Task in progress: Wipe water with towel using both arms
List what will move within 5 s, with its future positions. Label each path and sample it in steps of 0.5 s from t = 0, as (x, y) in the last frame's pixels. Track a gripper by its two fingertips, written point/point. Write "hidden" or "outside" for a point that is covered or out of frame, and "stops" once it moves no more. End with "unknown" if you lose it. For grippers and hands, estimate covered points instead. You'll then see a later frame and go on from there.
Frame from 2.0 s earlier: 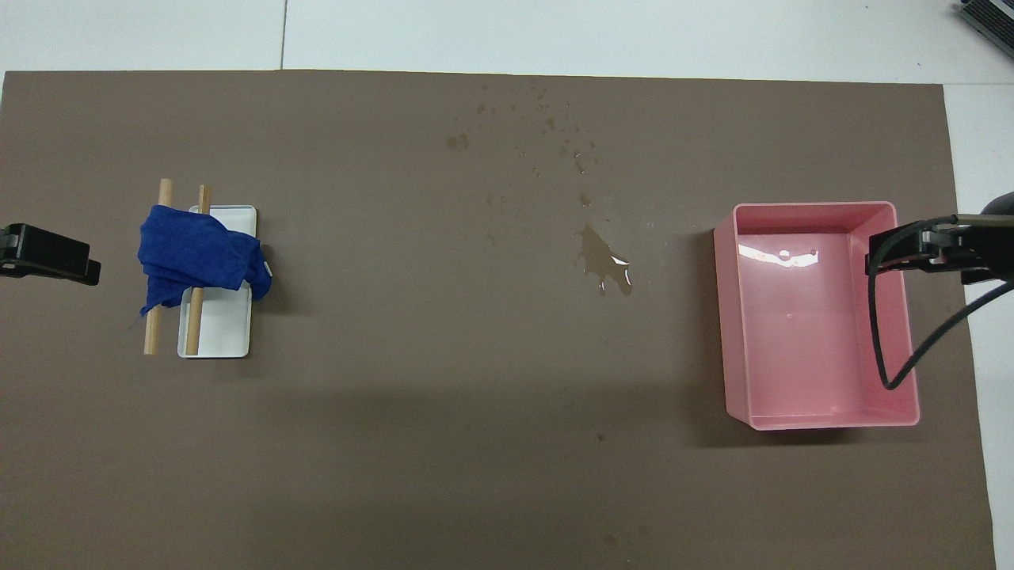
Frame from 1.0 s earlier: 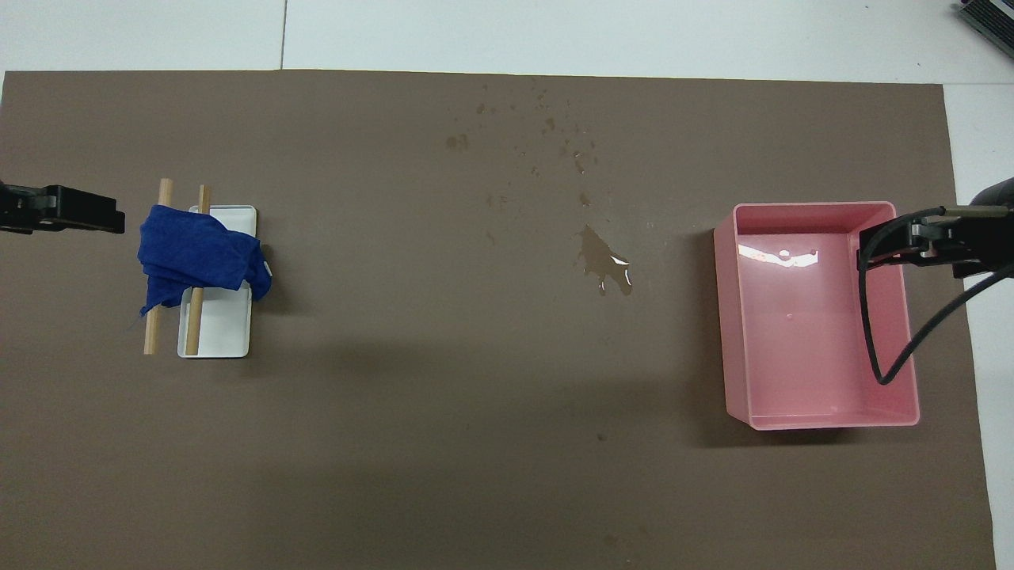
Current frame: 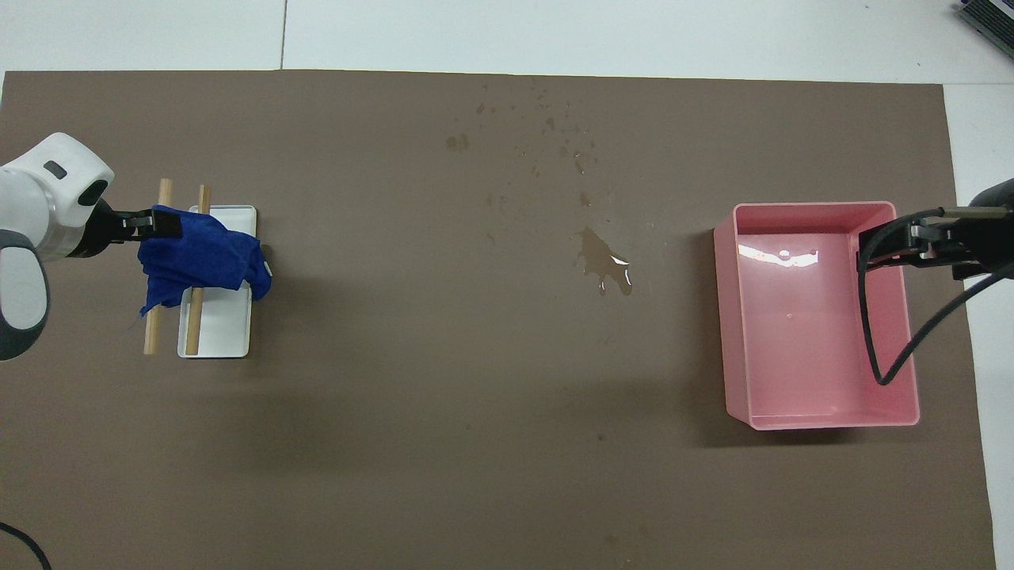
blue towel: (200, 258) (200, 258) (199, 257) (190, 253) (210, 239) (346, 239) (471, 225) (533, 228) (587, 247) (617, 256) (619, 255)
robot's left gripper: (174, 228)/(118, 234) (174, 243)/(133, 247) (156, 241)/(144, 243) (156, 238)/(146, 240) (156, 209)/(150, 217) (288, 204)/(286, 218) (430, 182)/(433, 197) (494, 202)/(497, 216) (556, 222)/(559, 237) (591, 229)/(594, 244) (614, 228)/(617, 244)
robot's right gripper: (956, 269)/(864, 262) (955, 270)/(864, 263) (958, 272)/(867, 265) (958, 272)/(868, 265) (959, 273)/(868, 265) (947, 275)/(858, 264) (872, 278)/(795, 242) (742, 276)/(702, 196) (655, 258)/(645, 170) (626, 256)/(625, 170) (615, 260)/(613, 195)

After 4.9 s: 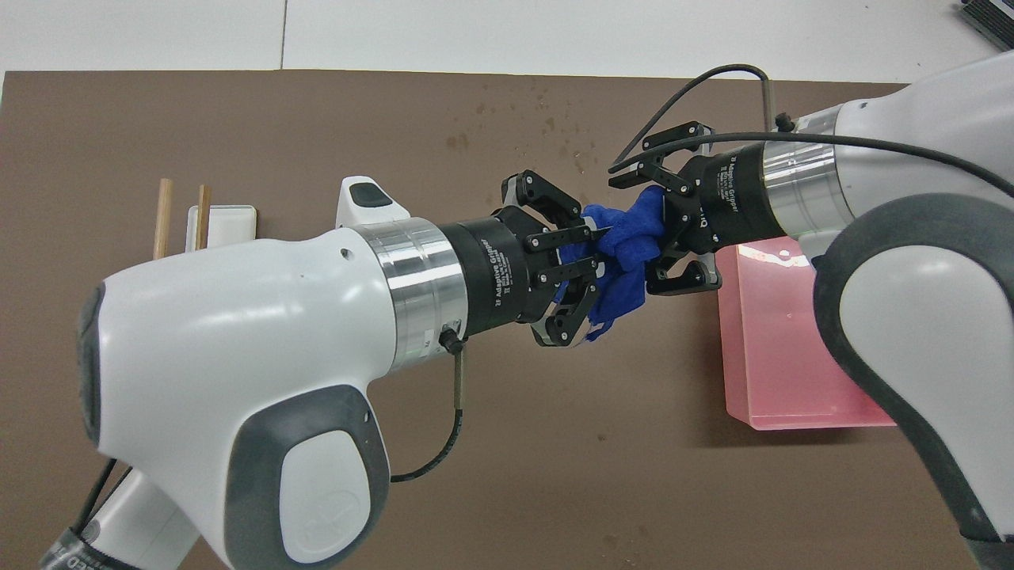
blue towel: (619, 256) (619, 249) (624, 244) (630, 210) (631, 190) (629, 140) (628, 106) (604, 148) (598, 188) (599, 198) (597, 202)
robot's left gripper: (612, 229)/(615, 245) (612, 226)/(616, 241) (609, 222)/(615, 243) (504, 149)/(530, 243) (375, 140)/(370, 228) (302, 185)/(232, 229) (159, 253)/(73, 261) (149, 275)/(59, 277) stops
robot's right gripper: (618, 267)/(616, 187) (609, 234)/(609, 225) (618, 225)/(618, 218) (628, 190)/(629, 183) (641, 149)/(640, 142) (642, 88)/(641, 83) (642, 43)/(640, 37) (601, 107)/(599, 103) (607, 192)/(605, 188) (617, 191)/(615, 187) (608, 173)/(604, 167)

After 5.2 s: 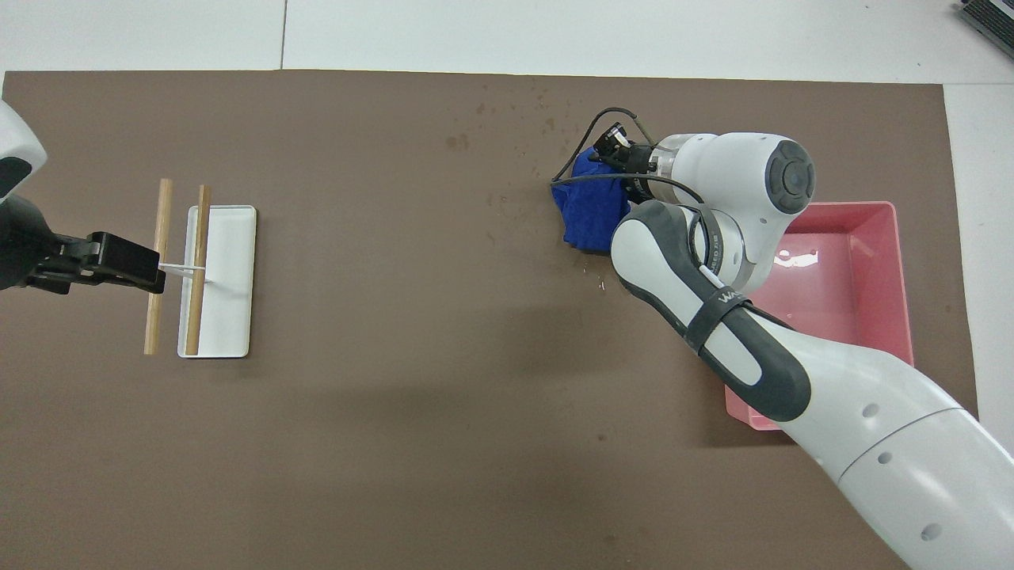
blue towel: (596, 203) (597, 201) (596, 202) (596, 206) (611, 262) (635, 327) (666, 355) (709, 347) (751, 344) (793, 345) (799, 346)
robot's right gripper: (604, 172)/(595, 157) (639, 154)/(592, 130) (624, 172)/(573, 169) (606, 187)/(577, 188) (610, 244)/(598, 244) (638, 312)/(625, 313) (663, 357)/(650, 358) (702, 341)/(687, 341) (800, 305)/(785, 304) (822, 327)/(809, 326) (824, 330)/(783, 326)

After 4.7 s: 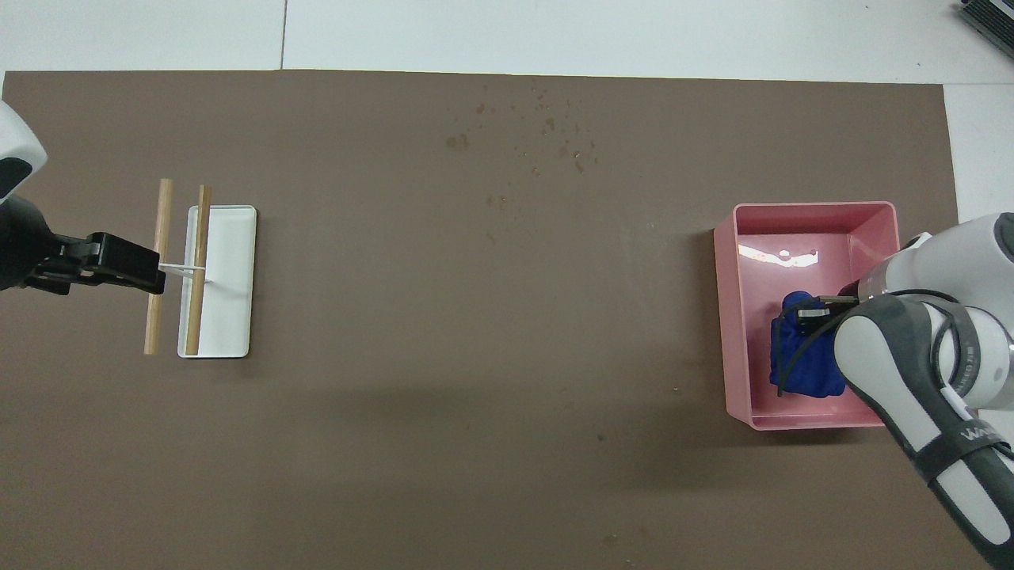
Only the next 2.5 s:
blue towel: (808, 345) (795, 346) (786, 347) stops
robot's right gripper: (812, 332)/(798, 331) (841, 321)/(785, 316) (871, 288)/(799, 281) (879, 268)/(799, 260) (942, 269)/(853, 257) (963, 282)/(871, 275)

